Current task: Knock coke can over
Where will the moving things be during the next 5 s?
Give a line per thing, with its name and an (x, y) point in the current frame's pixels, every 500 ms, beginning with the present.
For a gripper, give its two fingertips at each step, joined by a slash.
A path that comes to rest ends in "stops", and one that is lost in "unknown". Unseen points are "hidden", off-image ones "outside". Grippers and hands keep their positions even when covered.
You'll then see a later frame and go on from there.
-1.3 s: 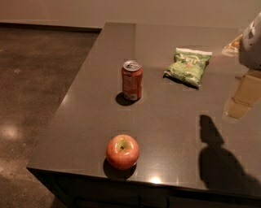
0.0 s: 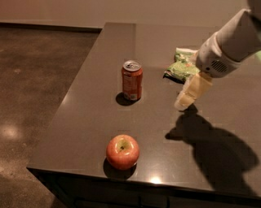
red coke can: (132, 80) (132, 80) (132, 80) (132, 80) (132, 80) (134, 79) (139, 75) (146, 73) (148, 77) (147, 82) (144, 84)
robot gripper: (179, 107)/(190, 60) (161, 102)/(176, 61) (143, 98)/(160, 59) (131, 97)/(148, 59) (124, 92)/(137, 63) (123, 85)/(132, 66) (128, 80)/(137, 62) (135, 78)/(142, 62) (139, 85)/(145, 69) (139, 91)/(145, 75) (136, 94)/(142, 78)

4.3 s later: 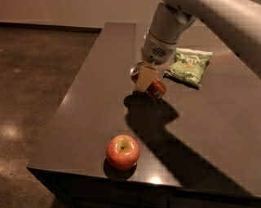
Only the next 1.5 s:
red coke can: (148, 81) (145, 83) (142, 86) (139, 89)
robot gripper: (139, 90)/(146, 74) (137, 93)/(143, 77) (134, 96)/(139, 80) (135, 105)/(141, 74)

